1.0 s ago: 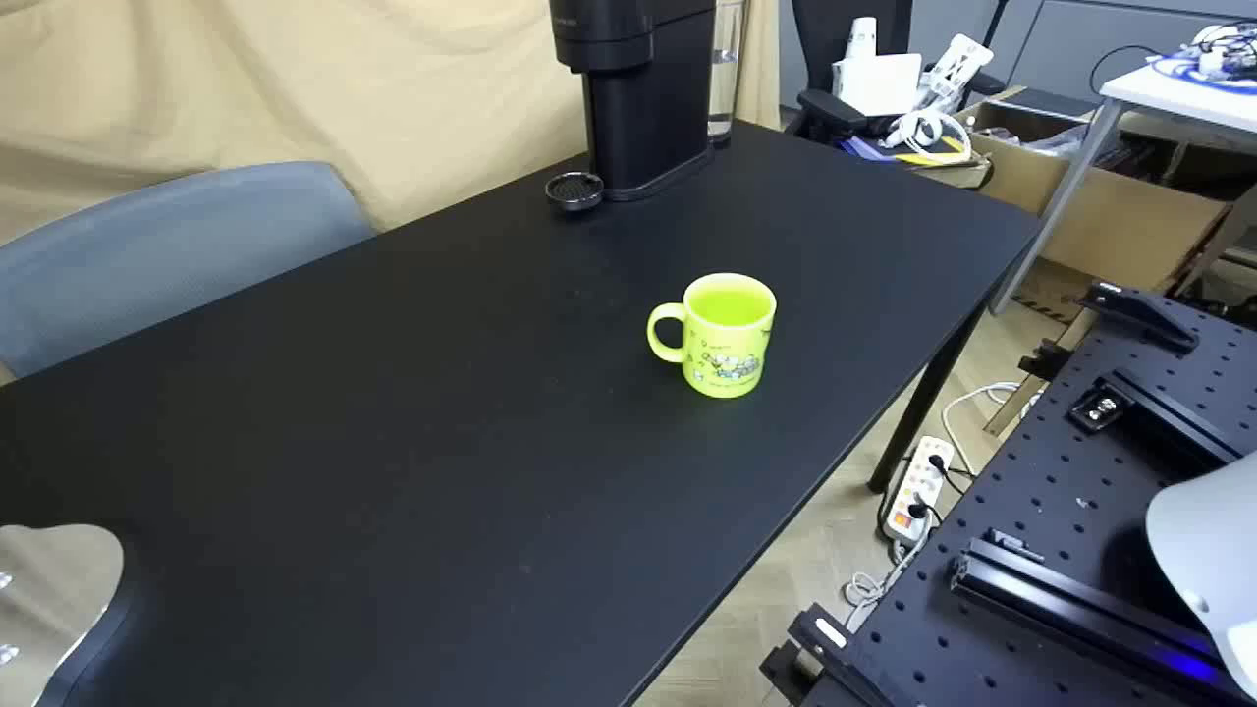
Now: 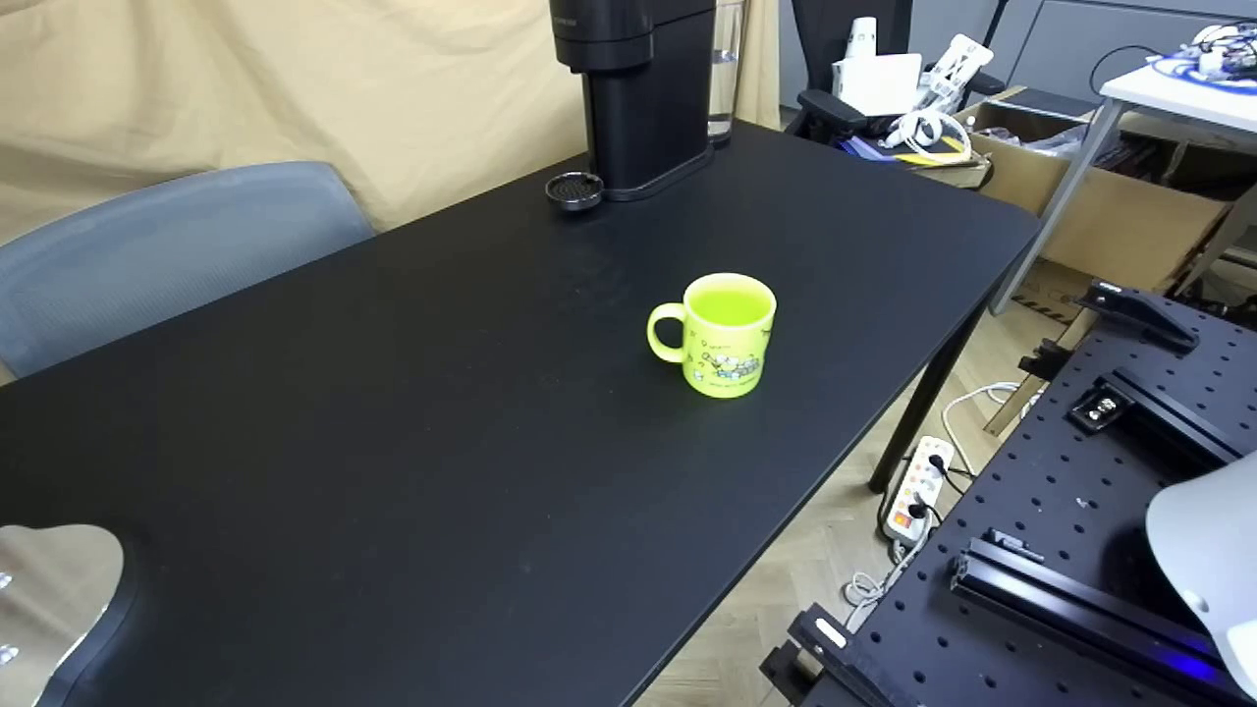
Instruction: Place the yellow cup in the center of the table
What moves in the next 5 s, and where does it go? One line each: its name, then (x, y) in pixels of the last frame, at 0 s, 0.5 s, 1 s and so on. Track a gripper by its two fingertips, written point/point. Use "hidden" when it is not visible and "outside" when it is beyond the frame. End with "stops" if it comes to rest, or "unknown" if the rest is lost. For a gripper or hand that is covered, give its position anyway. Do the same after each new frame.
yellow-green mug: (721, 336) (721, 336) (721, 336) (721, 336) (719, 335) (714, 332) (709, 330) (694, 316) (662, 281) (627, 262) (593, 278)
robot gripper: outside (674, 106)/(760, 106) (682, 155)/(760, 141) (695, 227)/(759, 195) (703, 286)/(752, 241) (693, 305)/(730, 268) (684, 323)/(708, 296) (670, 324)/(683, 303) (647, 289)/(651, 270) (623, 271)/(620, 253) (594, 290)/(591, 271)

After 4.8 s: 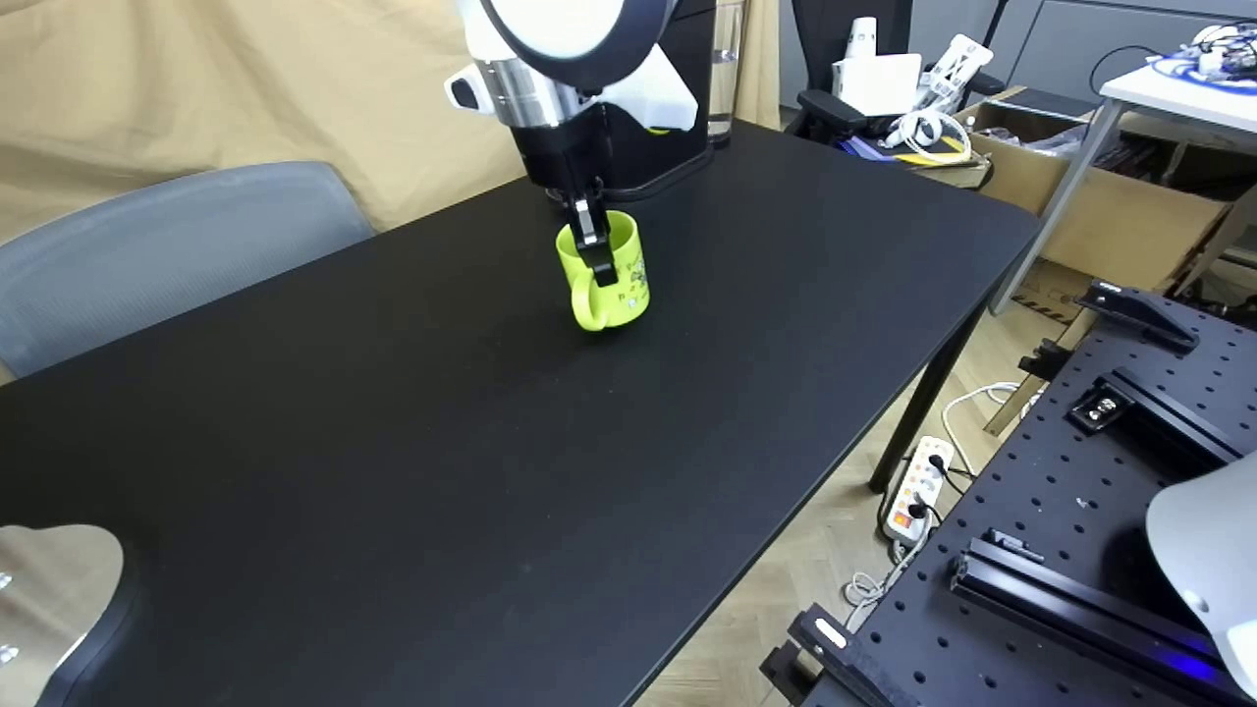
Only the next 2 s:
yellow-green mug: (603, 271) (579, 288) stops
robot gripper: (605, 283)/(601, 263) (577, 301)/(575, 282) (574, 307)/(578, 277) (572, 304)/(583, 261) (570, 291)/(587, 234)

